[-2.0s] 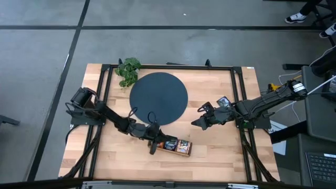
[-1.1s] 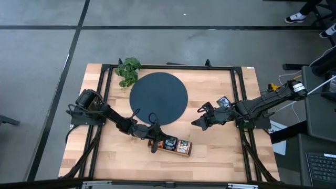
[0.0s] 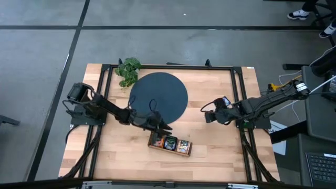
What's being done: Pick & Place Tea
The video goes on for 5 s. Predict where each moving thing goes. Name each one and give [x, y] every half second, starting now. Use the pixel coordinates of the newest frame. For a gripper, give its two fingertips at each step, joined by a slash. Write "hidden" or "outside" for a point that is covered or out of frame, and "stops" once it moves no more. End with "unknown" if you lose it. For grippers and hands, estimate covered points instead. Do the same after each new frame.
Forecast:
blue tea packet: [224, 102] hidden hidden hidden [203, 104] [199, 106] [196, 107] [196, 108] [196, 108] [196, 108] [192, 107]
robot's left gripper: [173, 130]/[172, 134] [173, 115]/[173, 117] [170, 103]/[171, 104] [170, 101]/[170, 102] [169, 98]/[169, 99] [170, 95]/[170, 96] [175, 100]/[176, 101] [179, 99]/[180, 101] [179, 102]/[180, 103] [179, 102]/[180, 103] [182, 101]/[183, 103]
robot's right gripper: [204, 116]/[206, 116] [221, 107]/[222, 107] [225, 104]/[225, 104] [223, 102]/[223, 102] [204, 104]/[204, 104] [195, 105]/[195, 105] [201, 101]/[202, 101] [207, 107]/[208, 107] [202, 108]/[202, 108] [202, 107]/[202, 107] [200, 110]/[200, 110]

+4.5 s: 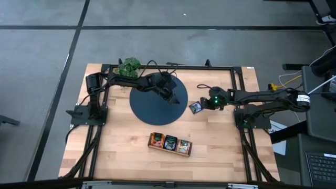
blue tea packet: [196, 108] [192, 107] [189, 107] [188, 107] [187, 108] [187, 108] [186, 109] [186, 110] [186, 110] [186, 108] [184, 103]
robot's left gripper: [179, 102]/[180, 103] [182, 101]/[183, 103] [181, 105]/[182, 107] [181, 105]/[183, 107] [182, 106]/[184, 108] [182, 108]/[182, 108] [181, 106]/[181, 106] [181, 108]/[181, 108] [183, 107]/[183, 107] [183, 106]/[183, 106] [176, 95]/[176, 96]
robot's right gripper: [202, 107]/[202, 107] [200, 110]/[200, 110] [195, 110]/[195, 110] [193, 109]/[193, 109] [191, 109]/[191, 109] [190, 108]/[190, 108] [187, 109]/[188, 109] [191, 106]/[194, 106] [190, 108]/[193, 108] [190, 110]/[190, 109] [189, 105]/[189, 105]

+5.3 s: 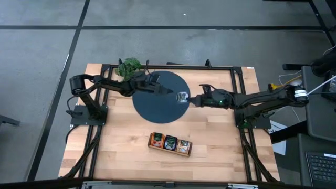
blue tea packet: [183, 97] [180, 92] [181, 91] [179, 105] [177, 120] [174, 132] [171, 143] stops
robot's left gripper: [173, 92]/[173, 92] [175, 90]/[174, 90] [176, 91]/[176, 92] [176, 93]/[176, 93] [175, 112]/[175, 112] [166, 132]/[166, 132] [166, 143]/[166, 143] [169, 142]/[169, 142] [169, 142]/[168, 143] [170, 137]/[168, 141] [175, 123]/[174, 127]
robot's right gripper: [187, 99]/[187, 99] [184, 94]/[184, 94] [184, 92]/[184, 92] [182, 93]/[182, 93] [190, 116]/[190, 116] [203, 133]/[204, 132] [205, 135]/[207, 134] [207, 134]/[208, 133] [206, 133]/[207, 132] [206, 133]/[207, 132] [198, 128]/[199, 126]

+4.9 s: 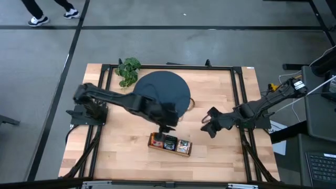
robot's left gripper: [176, 126]/[175, 130] [165, 118]/[165, 123] [162, 107]/[163, 111] [161, 107]/[162, 110] [159, 113]/[159, 116] [139, 123]/[138, 126] [133, 125]/[131, 128] [129, 121]/[127, 125] [131, 118]/[130, 122] stops
robot's right gripper: [202, 130]/[203, 129] [208, 132]/[207, 130] [210, 132]/[208, 130] [215, 128]/[214, 125] stops

